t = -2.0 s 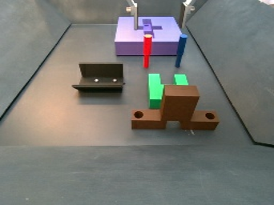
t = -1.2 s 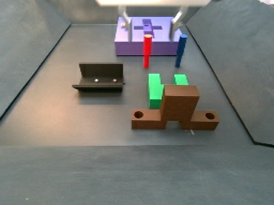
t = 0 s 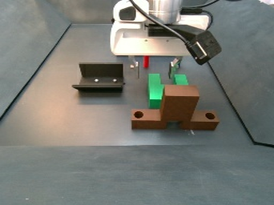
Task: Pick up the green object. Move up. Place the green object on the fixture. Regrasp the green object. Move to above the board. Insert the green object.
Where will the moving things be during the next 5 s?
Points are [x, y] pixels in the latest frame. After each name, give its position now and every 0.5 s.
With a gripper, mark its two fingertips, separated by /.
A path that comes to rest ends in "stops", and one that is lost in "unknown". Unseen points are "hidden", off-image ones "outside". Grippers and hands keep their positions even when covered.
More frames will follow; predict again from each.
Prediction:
green U-shaped block: [169, 91] [169, 91] [167, 90] [168, 91] [169, 89] [169, 86] [170, 73] [144, 49] [129, 27] [122, 29] [115, 32]
gripper: [136, 76]/[167, 77] [136, 82]/[165, 83] [144, 83]/[157, 83] [145, 83]/[158, 84] [145, 82]/[158, 82] [145, 78]/[158, 78] [143, 65]/[157, 66] [123, 41]/[139, 43] [109, 13]/[125, 16] [103, 11]/[118, 15] [96, 9]/[111, 13]

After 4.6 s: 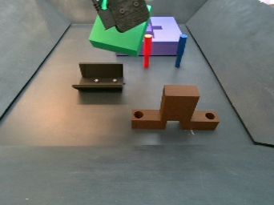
green U-shaped block: [120, 30] [114, 33] [108, 36] [106, 50] [105, 58] [104, 62] [102, 62] [100, 64] [99, 66] stops
gripper: [102, 10]/[117, 14] [95, 10]/[111, 14] [87, 18]/[102, 20] [84, 33]/[99, 35] [84, 44]/[98, 44] [83, 49]/[96, 49] [80, 47]/[94, 47] [79, 50]/[93, 50] [79, 49]/[93, 51] [70, 47]/[100, 50] [66, 45]/[97, 47]

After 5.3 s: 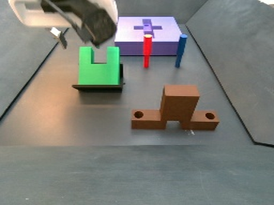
green U-shaped block: [99, 67] [99, 67] [99, 67] [99, 67] [99, 67] [99, 67] [99, 67] [96, 66] [95, 65] [94, 65] [90, 49]
gripper: [64, 45]/[95, 46] [61, 46]/[92, 46] [60, 46]/[93, 46] [63, 45]/[96, 45] [67, 48]/[99, 50] [70, 53]/[101, 55] [68, 57]/[98, 58] [76, 56]/[90, 57] [76, 55]/[90, 56] [76, 56]/[89, 57] [71, 46]/[85, 47]

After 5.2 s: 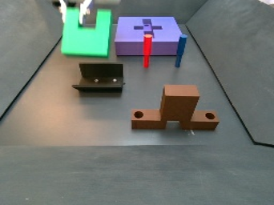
green U-shaped block: [86, 33] [78, 0] hidden hidden hidden hidden hidden hidden [161, 0] [158, 0] [154, 3]
gripper: [65, 23]/[80, 24] outside outside outside outside outside outside outside outside outside outside

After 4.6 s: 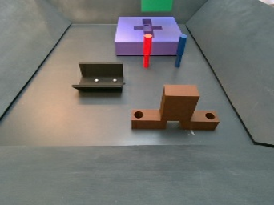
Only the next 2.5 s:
green U-shaped block: [157, 0] [153, 4] [149, 9] [148, 13] [150, 15] [151, 16]
gripper: outside outside outside [131, 3]/[142, 4] [135, 6]/[145, 7] [134, 9]/[145, 10]

